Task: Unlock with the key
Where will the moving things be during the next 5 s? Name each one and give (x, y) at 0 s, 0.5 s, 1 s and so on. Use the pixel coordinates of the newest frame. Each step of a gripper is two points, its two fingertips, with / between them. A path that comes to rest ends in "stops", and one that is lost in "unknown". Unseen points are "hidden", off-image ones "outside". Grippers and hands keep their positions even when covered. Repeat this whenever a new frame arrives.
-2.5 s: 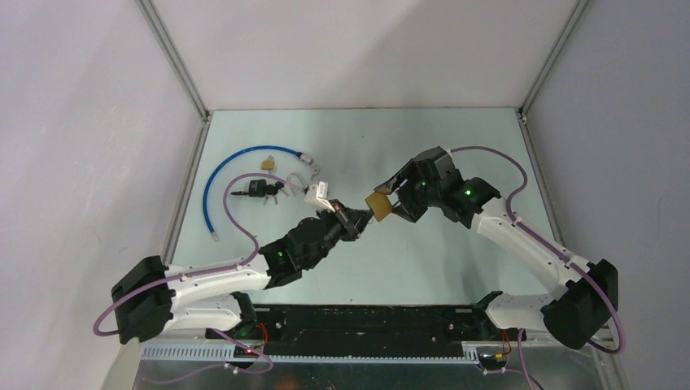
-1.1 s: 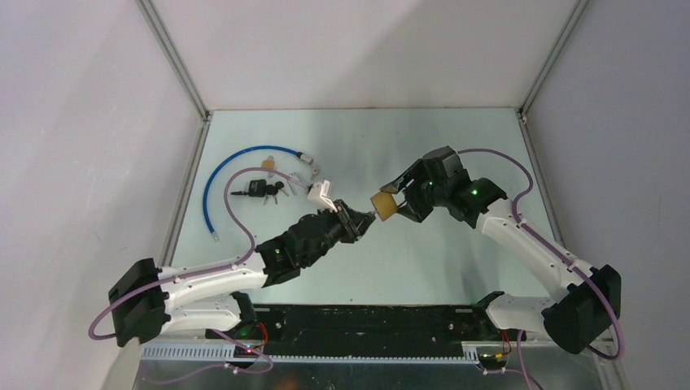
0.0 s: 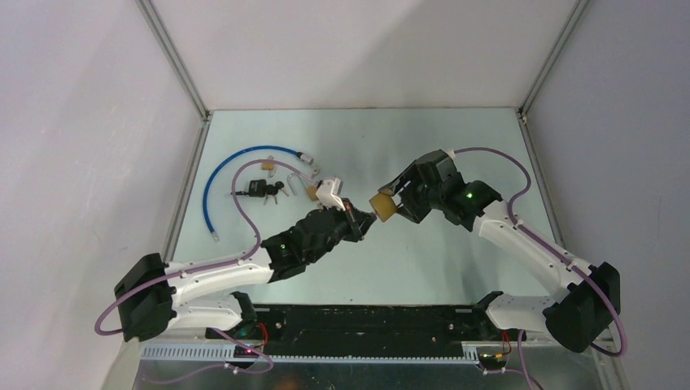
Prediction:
large brass padlock: (387, 205) (386, 207) (384, 209) (388, 209) (382, 210) (375, 211) (373, 215) (373, 215) (364, 214) (360, 220) (353, 222)
small silver key: (374, 215) (373, 217) (370, 220) (378, 224) (373, 223) (365, 225) (363, 230) (364, 230) (358, 230) (352, 240) (345, 243)
robot's left gripper: (375, 216)/(375, 216) (372, 219)/(372, 219) (359, 207)/(380, 226) (349, 198)/(373, 210) (363, 209)/(381, 216) (376, 211)/(377, 211) (368, 224)/(369, 224) (369, 221)/(370, 222) (362, 223)/(364, 224) (360, 226)/(361, 226) (353, 230)/(353, 230)
robot's right gripper: (381, 192)/(395, 209) (380, 194)/(394, 211) (378, 196)/(393, 212) (380, 198)/(397, 207) (373, 199)/(391, 207) (370, 194)/(393, 205) (378, 182)/(402, 198) (374, 198)/(388, 208) (366, 202)/(368, 202) (355, 197)/(356, 198) (349, 203)/(349, 203)

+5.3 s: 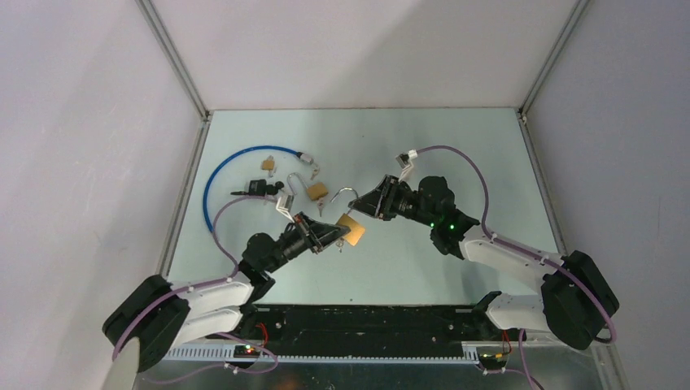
large brass padlock: (348, 222) (339, 239) (330, 236) (307, 226) (296, 231) stops
small silver key: (341, 243) (333, 253) (325, 251) (301, 241) (287, 246) stops
robot's left gripper: (348, 227)/(348, 227) (338, 240)/(339, 239) (331, 238)/(331, 237) (303, 228)/(306, 218) (282, 238)/(292, 216) (242, 224)/(259, 203) (166, 227)/(193, 208) (172, 239)/(202, 216) (170, 241)/(199, 218) stops
robot's right gripper: (350, 202)/(355, 203) (363, 203)/(378, 205) (376, 197)/(393, 200) (387, 198)/(405, 201) (428, 197)/(450, 202) (489, 197)/(524, 210) (534, 207)/(570, 226) (526, 209)/(563, 227) stops

